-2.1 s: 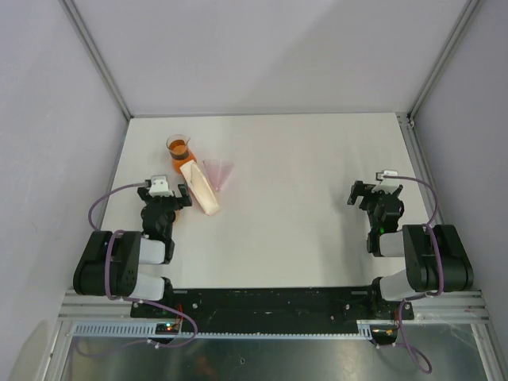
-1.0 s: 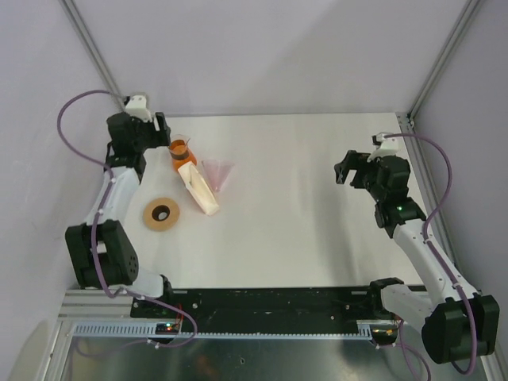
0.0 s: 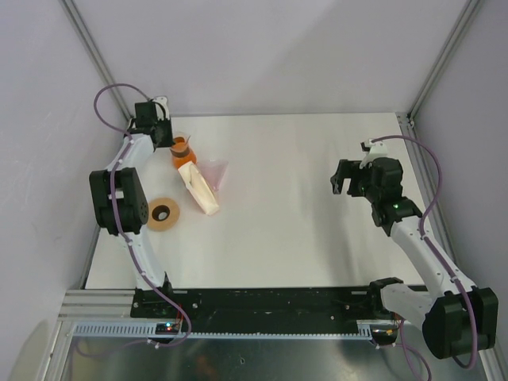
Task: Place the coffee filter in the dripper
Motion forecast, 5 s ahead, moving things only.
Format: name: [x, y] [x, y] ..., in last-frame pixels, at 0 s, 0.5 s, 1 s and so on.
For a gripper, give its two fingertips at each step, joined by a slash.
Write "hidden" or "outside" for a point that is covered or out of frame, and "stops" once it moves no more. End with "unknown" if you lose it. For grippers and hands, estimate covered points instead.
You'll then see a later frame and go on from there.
orange glass carafe: [183, 153] [194, 142] [237, 152] [281, 199] [280, 215] [280, 221] stops
robot's left gripper: [172, 142]/[172, 142] [179, 131]/[179, 131] [237, 121]/[237, 121] [284, 186]/[284, 186] [286, 202]/[286, 202] [287, 204]/[287, 206] [284, 177]/[287, 197] [180, 164]/[199, 178] [145, 206]/[165, 210] [144, 207]/[161, 209] [147, 213]/[158, 214]
robot's right gripper: [332, 178]/[357, 177] [333, 180]/[359, 179] [337, 179]/[364, 177] [345, 180]/[373, 179] [342, 182]/[369, 181] [342, 184]/[369, 182] [339, 185]/[366, 183] [330, 175]/[356, 174] [312, 160]/[337, 160] [314, 166]/[340, 165] [314, 170]/[341, 168]

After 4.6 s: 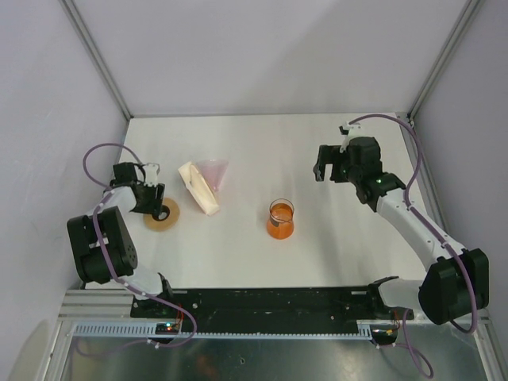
wooden ring holder: [161, 214] [159, 210] [156, 206] [156, 180] [227, 191] [275, 201] [280, 207] stops
robot's left gripper: [145, 210]/[161, 211] [147, 212]/[158, 213] [140, 204]/[151, 205] [138, 178]/[149, 180] [214, 158]/[223, 165] [274, 187]/[279, 197] [276, 194]/[281, 203] [276, 195]/[281, 204] [278, 185]/[286, 201] [255, 147]/[269, 164] [213, 128]/[229, 133]
robot's right gripper: [315, 169]/[341, 167] [313, 171]/[340, 169] [311, 171]/[338, 168] [312, 174]/[338, 169] [311, 179]/[337, 173] [318, 186]/[345, 181] [322, 188]/[350, 184] [323, 190]/[351, 186] [321, 190]/[349, 186] [317, 192]/[344, 188] [316, 194]/[342, 190]

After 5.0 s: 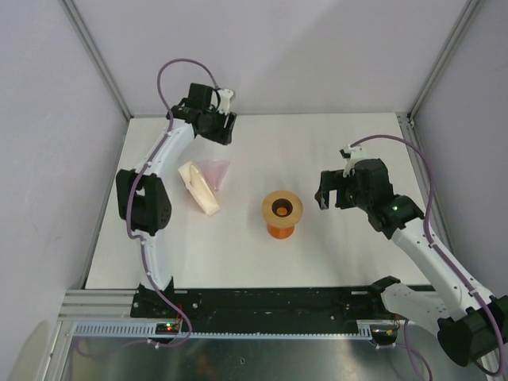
translucent pink dripper cone: [214, 173] [219, 174] [215, 175] [222, 172] hidden hidden hidden hidden [284, 168] [288, 179] [285, 189]
pack of coffee filters: [200, 188] [200, 188] [196, 190] [191, 192] stops
white paper coffee filter: [196, 195] [196, 195] [192, 196] [187, 198] stops
robot's left gripper: [216, 135]/[231, 141] [217, 148]/[230, 159] [224, 168]/[230, 176] [233, 175]/[233, 175] [261, 164]/[261, 164] [267, 184]/[267, 184] [272, 192]/[272, 192] [272, 191]/[271, 193] [268, 146]/[278, 174] [253, 147]/[270, 161] [262, 177]/[273, 186]
robot's right gripper: [316, 196]/[343, 191] [316, 201]/[343, 195] [316, 201]/[343, 195] [316, 201]/[342, 196] [318, 164]/[343, 162] [279, 158]/[297, 151] [265, 165]/[275, 162] [266, 170]/[267, 170] [290, 158]/[290, 158] [300, 173]/[300, 173] [294, 183]/[295, 183]

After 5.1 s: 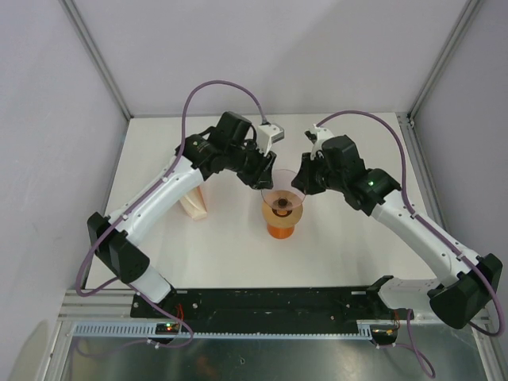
robot's left gripper: [267, 181]/[272, 186] [271, 186]/[271, 186] [273, 188]/[273, 188] [272, 192]/[272, 192] [273, 194]/[273, 194] [274, 195]/[274, 195] [274, 194]/[274, 194] [274, 191]/[274, 191] [274, 186]/[274, 186] [272, 186]/[272, 186] [269, 195]/[274, 199]
robot's right gripper: [293, 183]/[294, 183] [292, 188]/[293, 188] [295, 190]/[295, 190] [294, 194]/[294, 194] [294, 194]/[295, 194] [294, 193]/[295, 193] [293, 192]/[293, 192] [293, 190]/[293, 190] [292, 188]/[292, 188] [291, 187]/[292, 187] [286, 187]/[288, 187]

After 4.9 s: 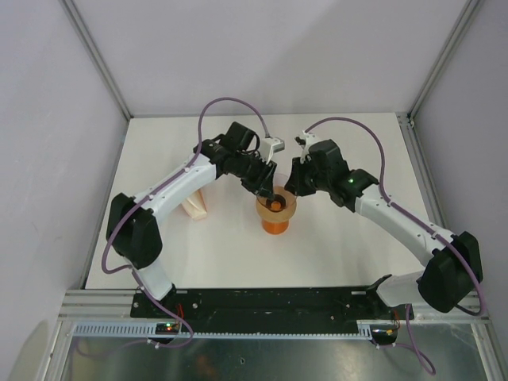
robot's left gripper: [269, 195]/[274, 198] [270, 190]/[276, 196] [265, 186]/[274, 193] [261, 189]/[265, 192] [256, 178]/[265, 186] [197, 151]/[211, 156] [179, 195]/[186, 196] [168, 190]/[173, 190] [171, 190]/[175, 190] [175, 189]/[176, 189] [176, 188]/[176, 188]
robot's right gripper: [287, 187]/[288, 187] [285, 191]/[292, 189] [285, 188]/[296, 185] [292, 191]/[298, 189] [292, 190]/[300, 187] [298, 179]/[308, 176] [295, 183]/[305, 179] stops

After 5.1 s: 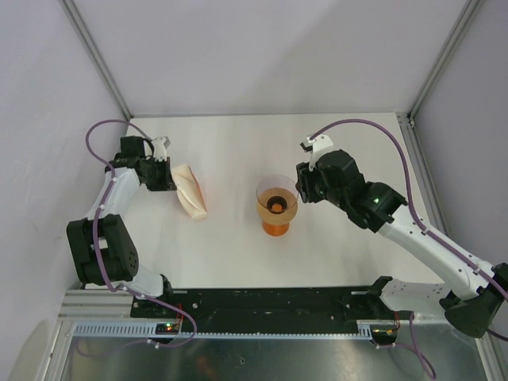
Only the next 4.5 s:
white paper coffee filter: [186, 198] [185, 199] [185, 199] [186, 199] [186, 199] [186, 199] [183, 201] [180, 198] [183, 203] [192, 236]
robot's left gripper: [176, 188]/[176, 188] [174, 183]/[174, 183] [171, 187]/[179, 187] [174, 187]/[175, 187] [173, 187]/[175, 187] [176, 188]/[176, 188] [175, 186]/[175, 186] [174, 185]/[174, 185] [173, 178]/[173, 178] [181, 174]/[182, 174]
robot's right gripper: [297, 186]/[307, 181] [296, 186]/[307, 181] [296, 187]/[306, 182] [295, 187]/[306, 182] [295, 187]/[306, 182] [295, 187]/[306, 182] [295, 187]/[306, 183] [283, 191]/[293, 185] [249, 201]/[257, 192] [230, 203]/[242, 190]

